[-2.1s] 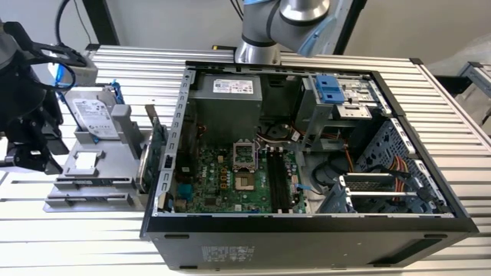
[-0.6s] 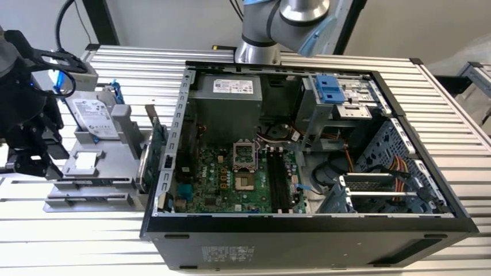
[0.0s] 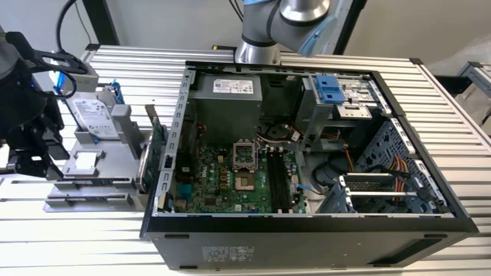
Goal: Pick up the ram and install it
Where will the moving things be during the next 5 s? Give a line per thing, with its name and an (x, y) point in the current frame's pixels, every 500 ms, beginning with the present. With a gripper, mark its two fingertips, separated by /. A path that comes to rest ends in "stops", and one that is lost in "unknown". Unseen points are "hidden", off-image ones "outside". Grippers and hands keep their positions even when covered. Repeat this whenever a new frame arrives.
gripper: (63, 140)/(47, 188) (64, 141)/(48, 189) (64, 142)/(48, 189) (65, 143)/(49, 190) (65, 144)/(49, 191) (66, 145)/(50, 193) (66, 146)/(51, 193) (67, 147)/(52, 194) (68, 148)/(52, 195) stops

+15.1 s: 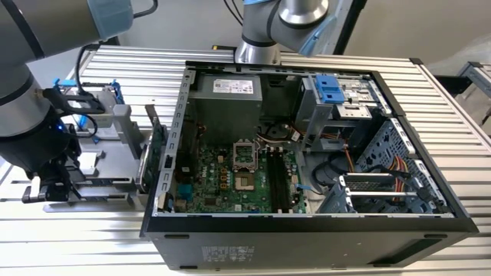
gripper: (79, 164)/(67, 210) (81, 166)/(68, 211) (82, 167)/(69, 212) (83, 168)/(71, 213) (84, 169)/(72, 214) (86, 168)/(74, 212) (88, 168)/(76, 211) (89, 169)/(78, 212) (90, 171)/(79, 214) stops

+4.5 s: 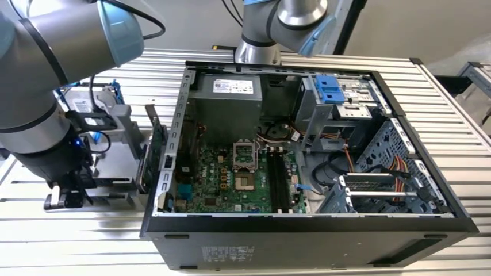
gripper: (91, 173)/(81, 215) (92, 174)/(81, 216) (93, 174)/(81, 217) (93, 174)/(82, 217) (93, 175)/(82, 217) (94, 175)/(82, 217) (90, 198)/(90, 198) stops

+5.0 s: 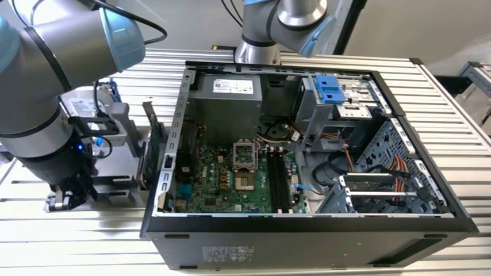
RAM stick: (87, 197) (87, 196) (86, 195) (84, 194) (83, 192) (82, 191) (81, 190) (79, 189) (77, 187) (75, 186) (73, 184)
gripper: (90, 198)/(90, 198) (90, 198)/(90, 198) (88, 196)/(88, 196) (87, 194)/(87, 194) (86, 193)/(86, 193) (85, 192)/(85, 192) (85, 191)/(85, 191) (84, 190)/(84, 190) (83, 188)/(83, 188) (81, 186)/(81, 186) (80, 185)/(80, 185)

